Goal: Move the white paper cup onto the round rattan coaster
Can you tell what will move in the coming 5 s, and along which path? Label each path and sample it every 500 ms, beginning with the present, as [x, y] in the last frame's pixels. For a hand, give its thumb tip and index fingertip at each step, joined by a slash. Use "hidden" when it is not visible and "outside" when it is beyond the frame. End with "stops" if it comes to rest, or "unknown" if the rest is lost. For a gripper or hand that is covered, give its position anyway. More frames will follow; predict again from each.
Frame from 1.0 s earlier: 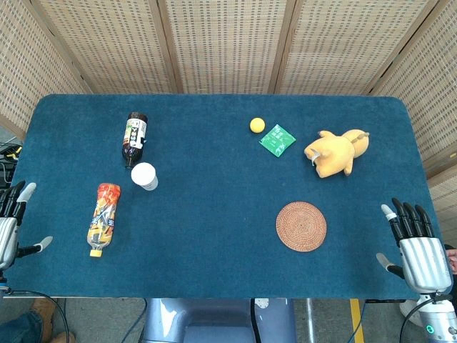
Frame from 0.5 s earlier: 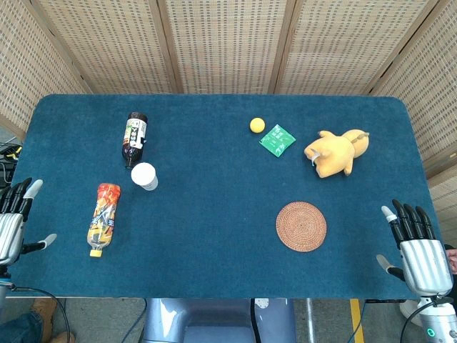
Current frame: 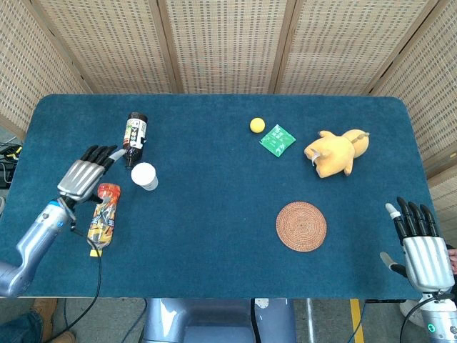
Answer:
white paper cup: [145, 177] [145, 177] [145, 179] [179, 186] [224, 211] [231, 216] stops
left robot hand: [106, 199]/[125, 151] [141, 189]/[163, 147] [145, 191]/[158, 165] [176, 199]/[196, 173] [218, 225]/[246, 204] [215, 226]/[255, 195] [165, 200]/[188, 154] [77, 206]/[71, 151] [58, 226]/[46, 171] [62, 227]/[52, 171] [63, 227]/[54, 171]
right robot hand: [381, 254]/[387, 205] [388, 252]/[396, 204] [390, 252]/[398, 203] [392, 252]/[403, 202] [397, 251]/[410, 202] [398, 251]/[412, 202] [389, 254]/[399, 204] [362, 252]/[359, 202] [300, 241]/[276, 197] [248, 233]/[222, 196] [238, 232]/[219, 204]

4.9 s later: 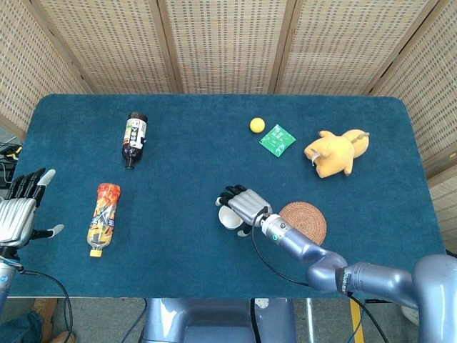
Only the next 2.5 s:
white paper cup: [231, 216] [242, 218] [267, 217] [288, 222] [302, 224] [302, 224]
left robot hand: [63, 227]/[54, 171] [64, 228]/[56, 172] [68, 229]/[61, 173] [70, 231]/[65, 175] [71, 232]/[68, 177] [72, 232]/[69, 177]
right robot hand: [239, 233]/[217, 202] [246, 230]/[233, 206] [270, 229]/[258, 203] [292, 235]/[278, 207] [307, 238]/[289, 203] [309, 239]/[288, 194]

